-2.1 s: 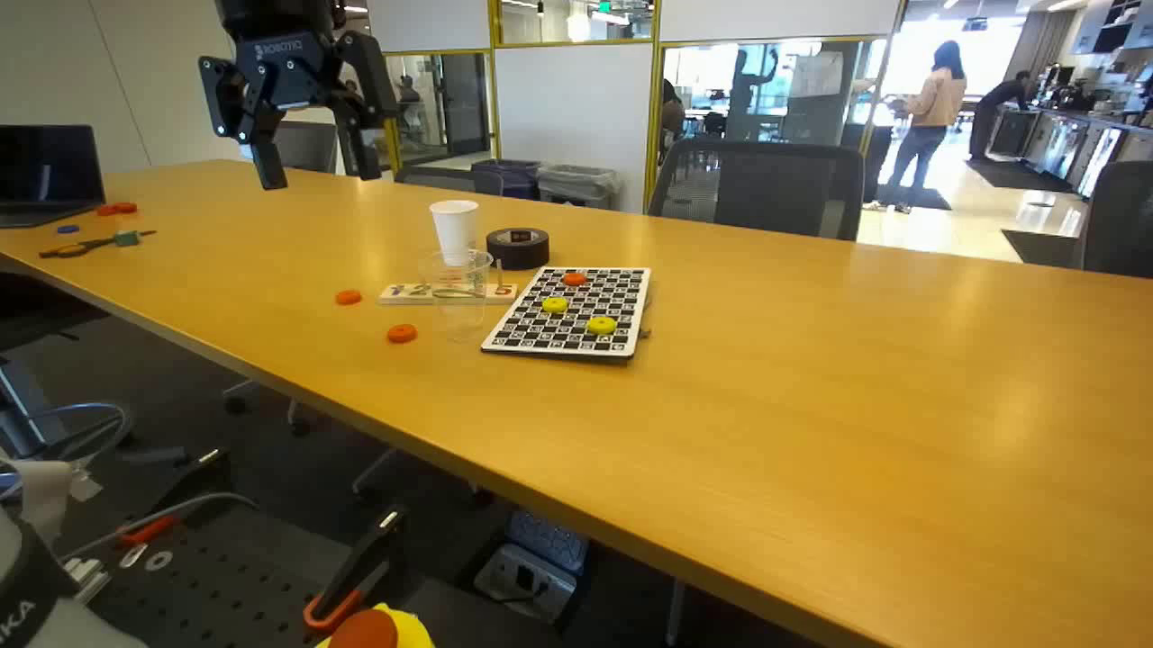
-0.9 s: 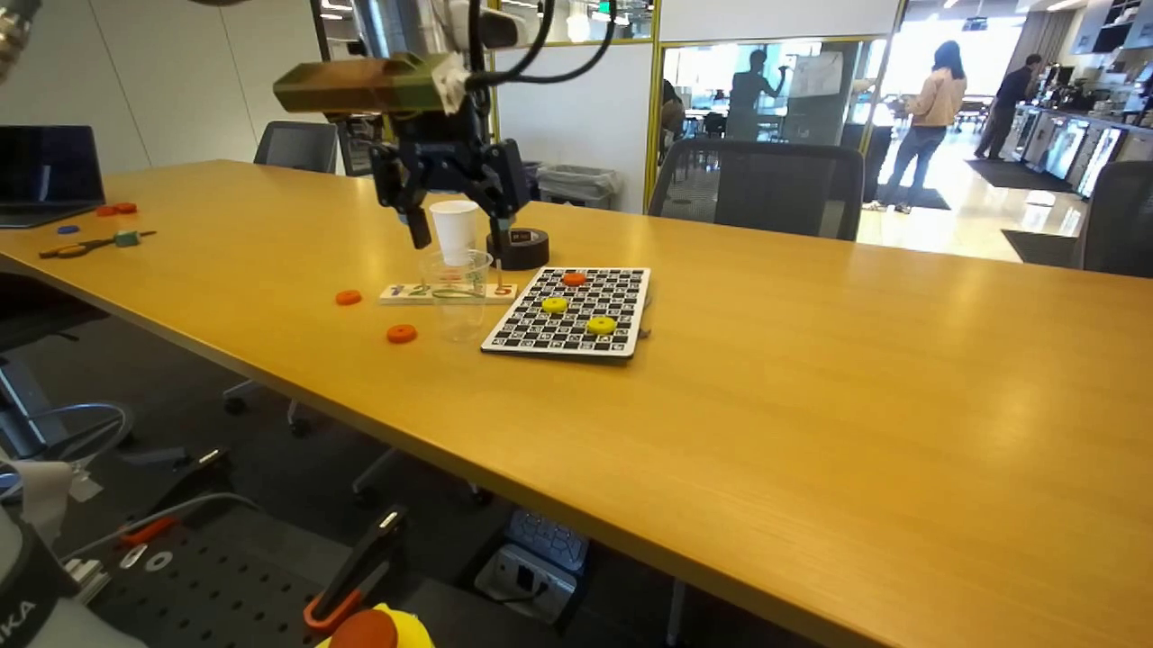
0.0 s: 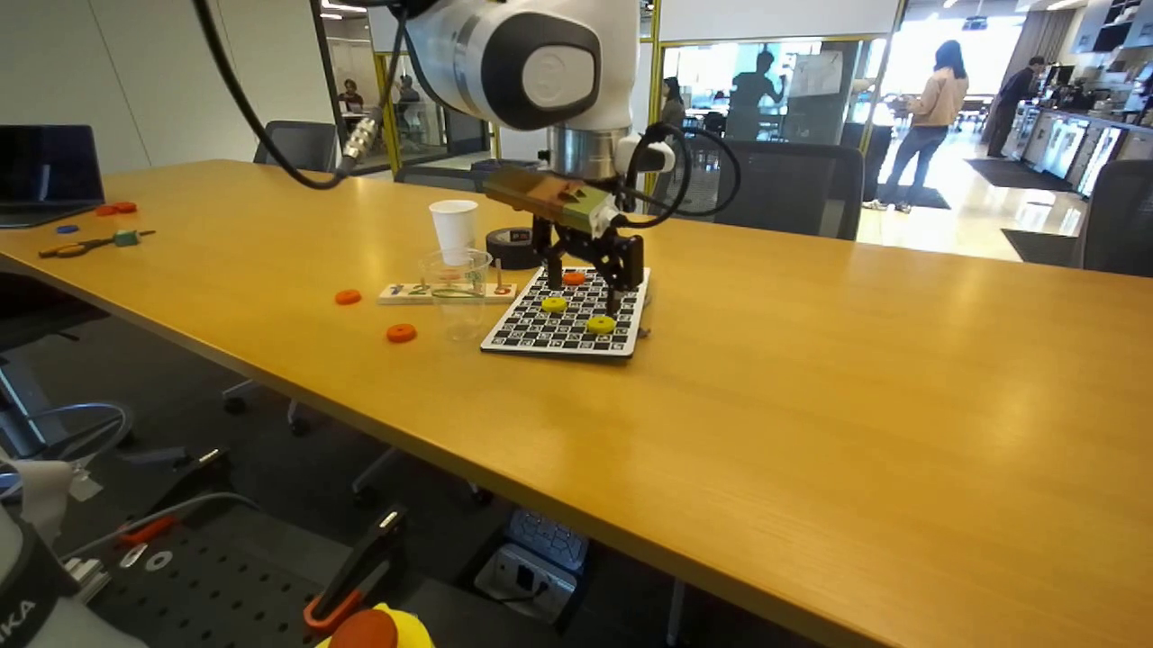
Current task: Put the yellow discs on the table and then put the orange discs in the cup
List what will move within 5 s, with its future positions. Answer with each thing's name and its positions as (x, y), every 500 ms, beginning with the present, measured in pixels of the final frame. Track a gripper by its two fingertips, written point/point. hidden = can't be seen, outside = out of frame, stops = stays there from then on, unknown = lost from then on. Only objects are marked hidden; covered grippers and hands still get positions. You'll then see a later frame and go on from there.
yellow disc: (602, 324) (602, 324) (602, 324) (602, 324) (602, 324) (602, 324) (601, 324) (595, 323) (578, 299) (521, 246) (479, 232)
gripper: (611, 311)/(557, 289) (642, 332)/(593, 309) (647, 333)/(600, 311) (634, 334)/(591, 311) (627, 336)/(585, 313) (621, 337)/(581, 313) (616, 337)/(581, 315) (606, 332)/(590, 321) (588, 310)/(574, 301) (534, 248)/(523, 239) (464, 223)/(453, 214)

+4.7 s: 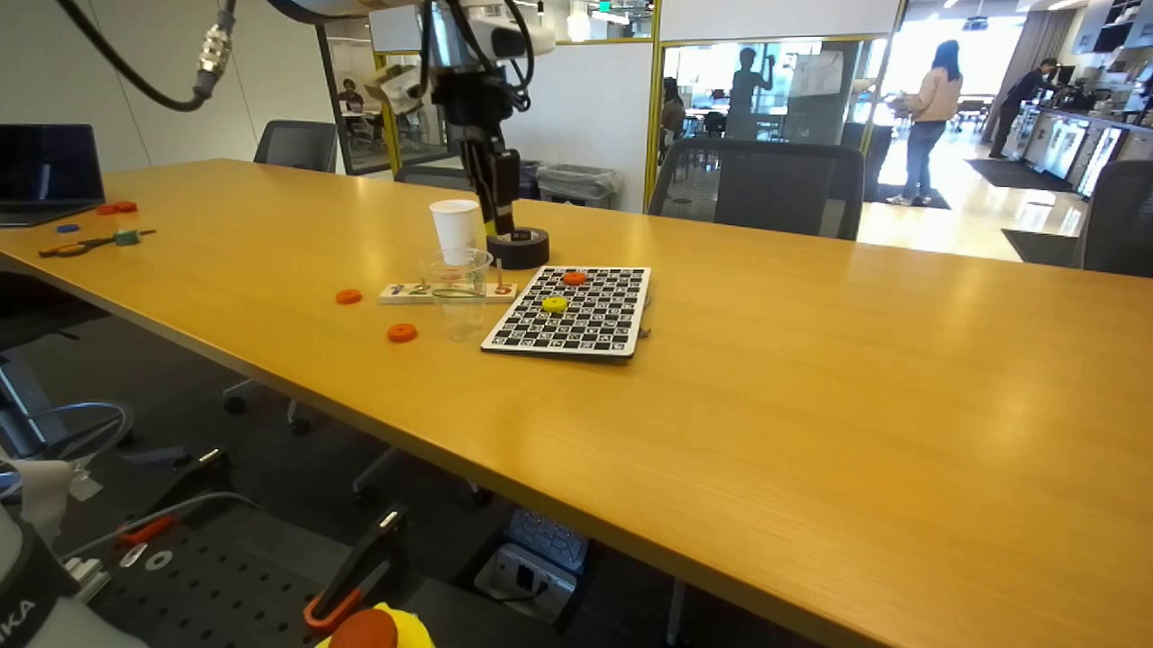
yellow disc: (497, 227) (470, 234) (443, 242) (458, 277) (464, 299) (464, 313) (463, 327) stops
gripper: (506, 233)/(494, 224) (455, 226)/(443, 216) (447, 248)/(434, 237) (461, 258)/(449, 246) (493, 247)/(467, 222) (530, 238)/(503, 215) (557, 293)/(535, 273) (561, 305)/(539, 286) (564, 310)/(542, 291) (563, 316)/(543, 298) (560, 312)/(550, 303)

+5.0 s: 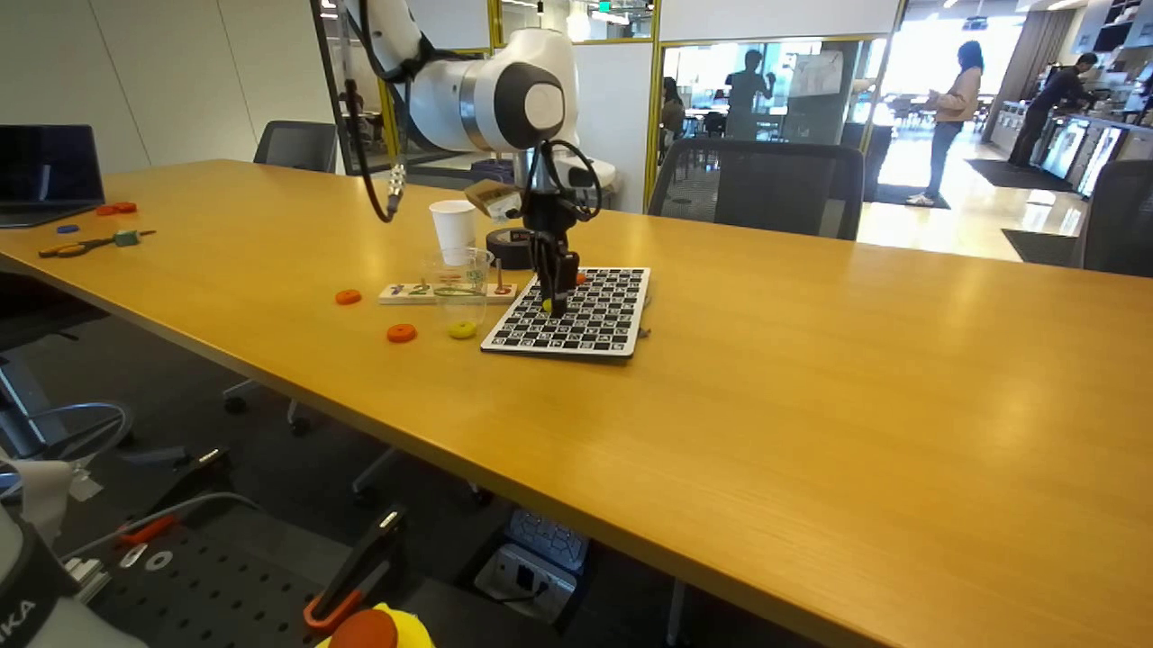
yellow disc: (553, 306) (546, 270) (490, 214) (456, 223) (444, 242) (458, 290) (467, 319) stops
gripper: (560, 312)/(550, 303) (554, 279)/(544, 270) (497, 221)/(488, 214) (443, 222)/(435, 215) (450, 253)/(442, 245) (454, 270)/(443, 259) (486, 242)/(462, 226) (551, 242)/(522, 227) (590, 271)/(561, 257) (597, 278)/(568, 264) (595, 280)/(566, 266)

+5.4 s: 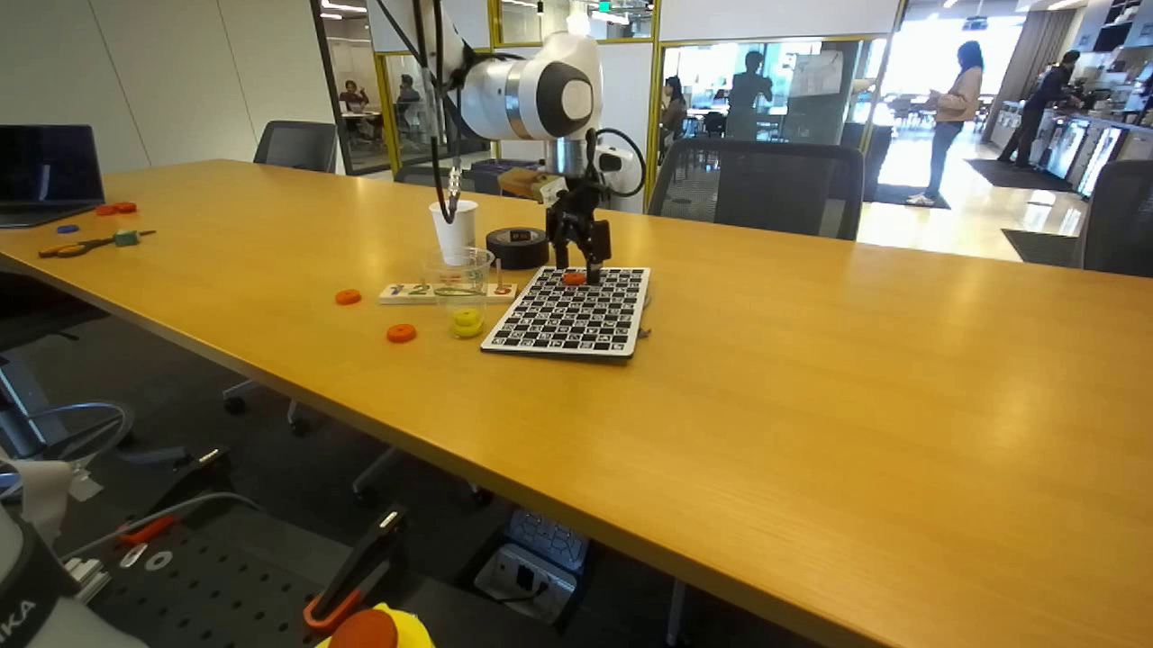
orange disc: (575, 277) (576, 279) (569, 250) (545, 211) (481, 189) hidden hidden hidden hidden hidden hidden
gripper: (593, 283)/(564, 269) (587, 286)/(570, 278) (586, 273)/(573, 267) (556, 213)/(543, 207) (483, 195)/(469, 188) (456, 194)/(441, 188) (461, 198)/(437, 187) (464, 201)/(430, 189) (458, 231)/(420, 222) (461, 263)/(423, 254) (467, 277)/(429, 267)

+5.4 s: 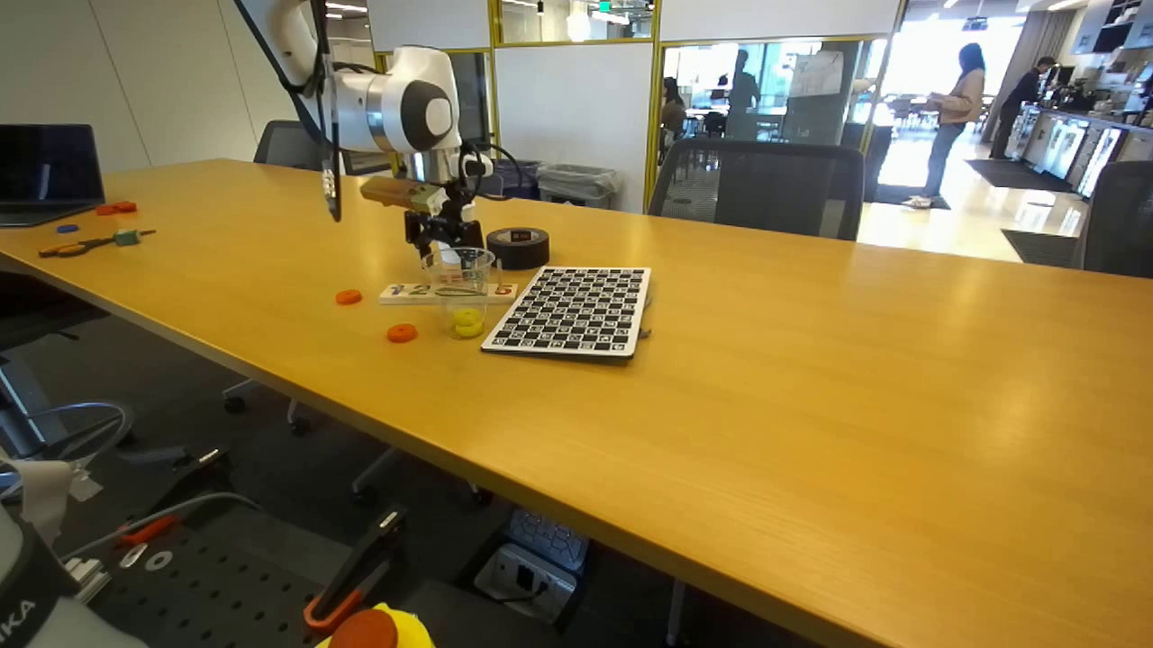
orange disc: hidden hidden hidden hidden (477, 223) (468, 207) (457, 197) (441, 198) hidden hidden hidden
gripper: (468, 278)/(431, 268) (468, 279)/(431, 269) (463, 282)/(439, 276) (470, 278)/(455, 274) (487, 228)/(474, 224) (480, 210)/(467, 206) (468, 201)/(454, 197) (451, 202)/(436, 197) (465, 204)/(437, 195) (449, 209)/(418, 199) (383, 232)/(358, 214)

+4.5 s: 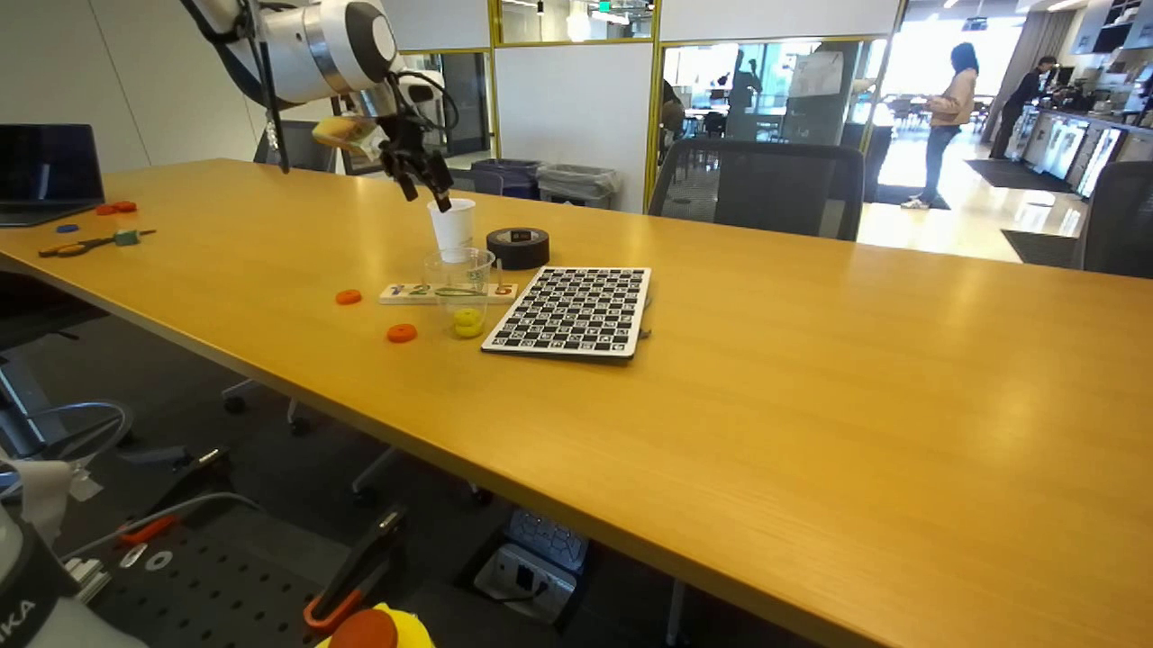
orange disc: (348, 297) (348, 297) (348, 297) (348, 297) (348, 297) (348, 297) (370, 277) (394, 255) (418, 234) (436, 212) (452, 193)
gripper: (445, 209)/(415, 199) (380, 236)/(357, 217) (371, 275)/(369, 253) (343, 295)/(352, 275) (337, 301)/(346, 279) (344, 306)/(351, 284) (348, 307)/(353, 291) (359, 296)/(360, 286) (421, 242)/(418, 232) (449, 202)/(444, 193) (457, 200)/(450, 191)

